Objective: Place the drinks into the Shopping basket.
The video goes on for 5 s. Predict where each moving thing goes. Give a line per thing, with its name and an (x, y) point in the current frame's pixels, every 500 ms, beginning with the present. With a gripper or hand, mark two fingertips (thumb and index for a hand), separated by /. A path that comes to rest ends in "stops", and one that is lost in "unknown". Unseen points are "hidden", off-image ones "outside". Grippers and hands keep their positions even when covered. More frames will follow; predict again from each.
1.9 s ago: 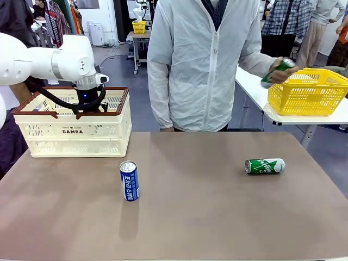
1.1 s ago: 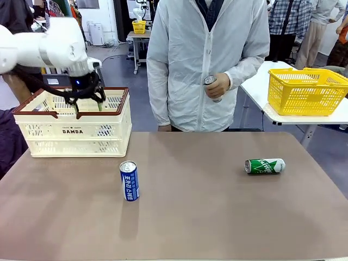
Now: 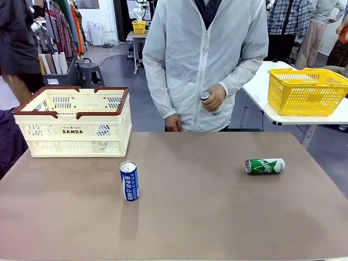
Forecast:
green and white soda can: (211, 103) (209, 105) (203, 105) (202, 104) (198, 107) (179, 121) (160, 135) (141, 152) (122, 169) stops
left gripper: outside outside outside outside (70, 118)/(94, 102) (81, 129)/(109, 117) (93, 141)/(124, 132) outside outside outside outside
hand on the left: (181, 129)/(178, 135) (200, 107)/(202, 115) (201, 107)/(205, 116) (200, 105)/(206, 115) (199, 99)/(202, 113) (182, 116)/(176, 123) (165, 133)/(150, 134) (148, 148)/(129, 147) (130, 162)/(110, 162) (136, 163)/(105, 165) (139, 165)/(106, 165)
hand on the right: (205, 92)/(202, 102) (204, 95)/(206, 106) (203, 93)/(199, 102) (203, 92)/(198, 102) (214, 117)/(215, 127) (218, 125)/(221, 133) (222, 132)/(226, 139) (224, 133)/(228, 139) stops

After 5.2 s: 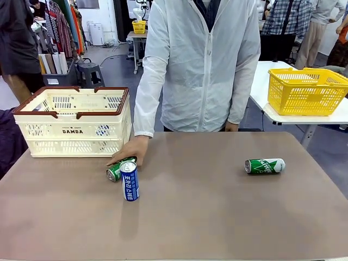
left gripper: outside outside outside outside (4, 148)/(35, 120) (105, 145)/(132, 130) (110, 144)/(137, 131) (108, 156)/(140, 152) (111, 164)/(142, 161) (114, 173)/(144, 169) (116, 178)/(144, 175)
hand on the left: (139, 165)/(107, 165) (141, 169)/(108, 165) (148, 162)/(117, 158) (164, 141)/(139, 139) (157, 136)/(153, 142) (142, 137)/(139, 144) (146, 136)/(142, 142) outside outside outside outside
hand on the right: (226, 131)/(229, 138) (226, 131)/(229, 138) (225, 132)/(228, 138) (223, 132)/(226, 139) (213, 134)/(216, 141) (207, 132)/(210, 138) (208, 132)/(212, 138) (214, 130)/(216, 136) (219, 132)/(222, 138) (225, 134)/(228, 140) (228, 135)/(231, 141)

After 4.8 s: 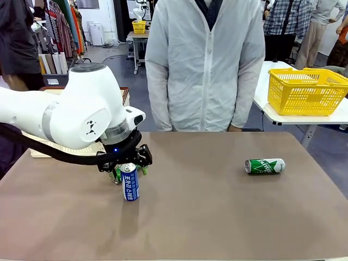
blue drink can: (129, 181) (130, 181) (130, 181) (126, 179) (107, 166) (88, 154) (69, 133) (55, 85) (63, 78) (79, 103) (82, 116)
left gripper: (116, 178)/(145, 175) (117, 179)/(143, 176) (119, 179)/(141, 176) (116, 177)/(135, 175) (95, 165)/(116, 161) (74, 152)/(98, 147) (54, 131)/(79, 126) (42, 83)/(64, 80) (54, 77)/(70, 74) (72, 100)/(85, 99) (73, 108)/(88, 108)

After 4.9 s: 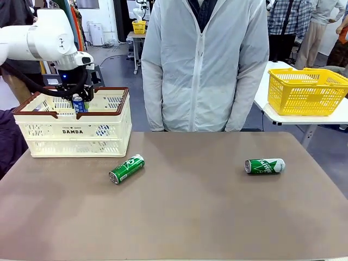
blue drink can: (80, 111) (86, 138) (85, 141) stops
left gripper: (73, 108)/(88, 108) (70, 108)/(88, 108) (67, 101)/(89, 102) (41, 74)/(64, 58) (15, 145)/(7, 114) (18, 150)/(9, 122) (21, 155)/(11, 129) stops
right gripper: outside outside outside outside outside outside outside (336, 130)/(338, 147) (278, 159)/(295, 159) (273, 168)/(296, 162) (259, 160)/(285, 161)

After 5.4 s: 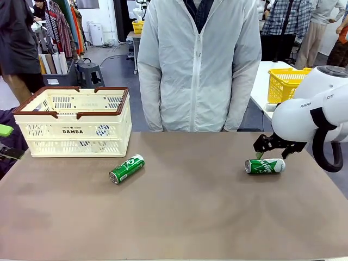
right gripper: (258, 159)/(283, 159) (268, 165)/(279, 155) (271, 170)/(269, 157) (273, 174)/(261, 159) (268, 174)/(260, 157) (266, 173)/(260, 157) (265, 172)/(260, 157) (264, 171)/(260, 156) (262, 170)/(260, 156) (261, 168)/(260, 155) (260, 167)/(261, 155)

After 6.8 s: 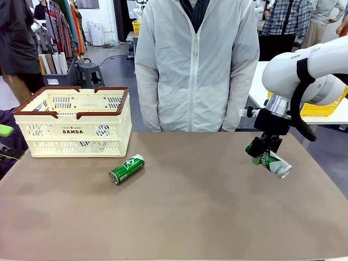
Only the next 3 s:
green and white soda can: (269, 159) (225, 168) (182, 181) (163, 196) (160, 202) (158, 205) (157, 206)
right gripper: (255, 164)/(261, 154) (212, 170)/(224, 164) (169, 181)/(186, 178) (153, 197)/(168, 194) (149, 202)/(167, 199) (146, 201)/(169, 199) (145, 200)/(171, 198)

